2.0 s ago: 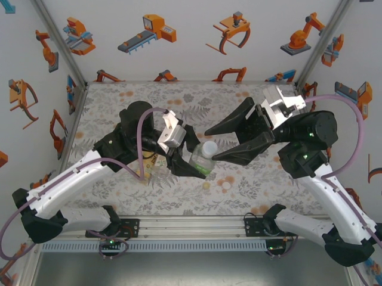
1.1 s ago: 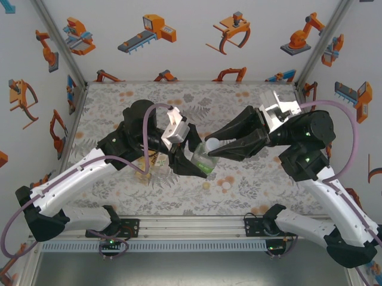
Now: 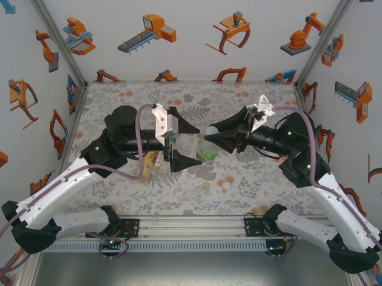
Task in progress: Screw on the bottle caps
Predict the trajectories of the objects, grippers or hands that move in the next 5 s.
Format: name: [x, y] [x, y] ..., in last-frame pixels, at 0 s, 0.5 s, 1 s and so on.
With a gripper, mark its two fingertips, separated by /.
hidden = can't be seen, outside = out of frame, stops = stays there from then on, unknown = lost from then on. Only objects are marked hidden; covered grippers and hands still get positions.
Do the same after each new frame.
bottle with lime green label: [208, 147] [218, 141] [236, 121] stops
robot's left gripper: [200, 128]/[201, 156] [178, 126]/[192, 138] [166, 143]/[183, 147] [162, 144]/[179, 145] [162, 145]/[179, 146] [160, 146]/[178, 147] [160, 150]/[178, 153] [161, 151]/[179, 154] [159, 150]/[176, 153] [162, 153]/[178, 156] [166, 155]/[179, 157]
robot's right gripper: [210, 127]/[213, 118] [214, 115]/[220, 111] [236, 98]/[243, 96] [236, 98]/[242, 96] [236, 102]/[242, 99] [236, 99]/[246, 96] [242, 104]/[252, 100] [246, 121]/[257, 117] [246, 126]/[256, 123] [246, 130]/[255, 127] [246, 131]/[255, 128]

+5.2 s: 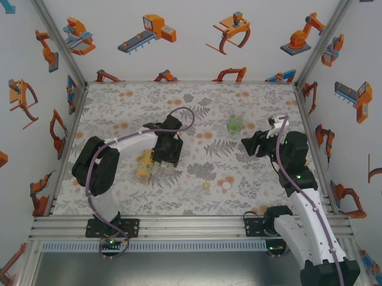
clear bottle with dark green band: [169, 154] [175, 144] [173, 131] [171, 123] [168, 121] stops
robot's left gripper: [167, 155]/[178, 156] [170, 145]/[181, 148] [168, 133]/[178, 139] [165, 126]/[174, 135] [164, 121]/[173, 132] stops
robot's right gripper: [246, 131]/[256, 128] [250, 115]/[257, 113] [249, 101]/[253, 103] [228, 125]/[233, 127] [224, 159]/[229, 161] [224, 170]/[233, 172] [223, 172]/[232, 174] [221, 172]/[231, 174] [222, 173]/[232, 175] stops

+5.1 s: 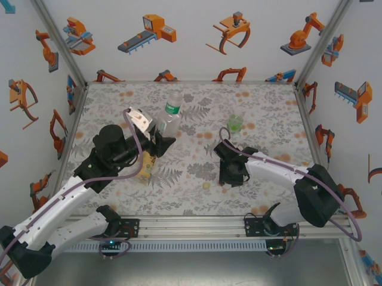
robot's right gripper: [223, 175]/[232, 176] [223, 175]/[232, 176] [222, 175]/[231, 176] [223, 174]/[233, 175] [223, 174]/[233, 175] [223, 175]/[233, 177] [224, 176]/[229, 177] [219, 174]/[223, 175] [224, 171]/[232, 176] [226, 169]/[236, 172] [222, 167]/[233, 169]

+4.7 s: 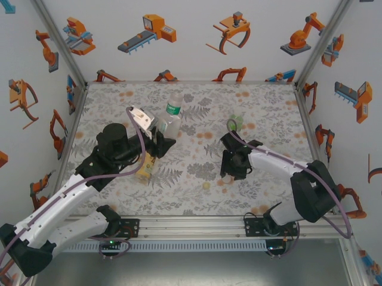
clear bottle with dark green band: [169, 120] [169, 120] [169, 120] [169, 120] [169, 120] [169, 120] [170, 120] [171, 120] [175, 133] [180, 145] [183, 153]
robot's left gripper: [165, 124]/[175, 132] [165, 124]/[174, 132] [165, 124]/[174, 132] [164, 123]/[174, 132] [165, 124]/[174, 132] [165, 124]/[174, 132] [166, 124]/[175, 132] [166, 123]/[176, 132] [167, 125]/[176, 134] [174, 137]/[179, 149] [176, 150]/[178, 165]
robot's right gripper: [225, 167]/[235, 169] [222, 168]/[232, 170] [223, 170]/[232, 171] [223, 170]/[232, 171] [223, 170]/[232, 171] [223, 170]/[232, 170] [222, 169]/[232, 170] [222, 169]/[231, 169] [223, 167]/[231, 167] [219, 136]/[228, 135] [219, 134]/[224, 127]

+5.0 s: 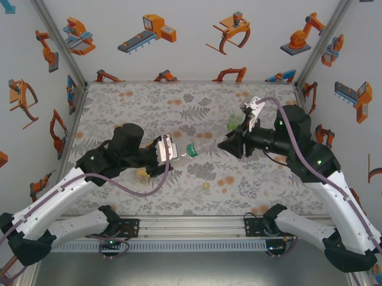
white bottle cap: hidden [218, 147] [214, 149] [213, 151] [212, 152] [211, 153] hidden hidden hidden [213, 147] [213, 148]
robot's right gripper: [219, 134]/[224, 126] [210, 144]/[211, 133] [203, 150]/[203, 138] [201, 153]/[201, 141] [200, 156]/[199, 144] [197, 153]/[199, 142] [200, 140]/[206, 140] [201, 140]/[207, 146] [204, 132]/[216, 131] [202, 153]/[206, 131] [200, 157]/[201, 140]

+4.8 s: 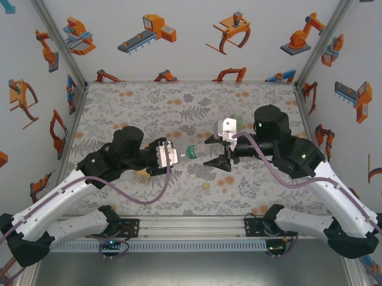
robot's right gripper: [200, 158]/[201, 140] [200, 155]/[201, 138] [198, 151]/[200, 140] [199, 137]/[205, 136] [203, 133]/[210, 138] [205, 130]/[215, 124] [200, 153]/[202, 133] [198, 154]/[199, 139] [197, 152]/[197, 140] [200, 132]/[206, 130] [204, 130]/[210, 134]

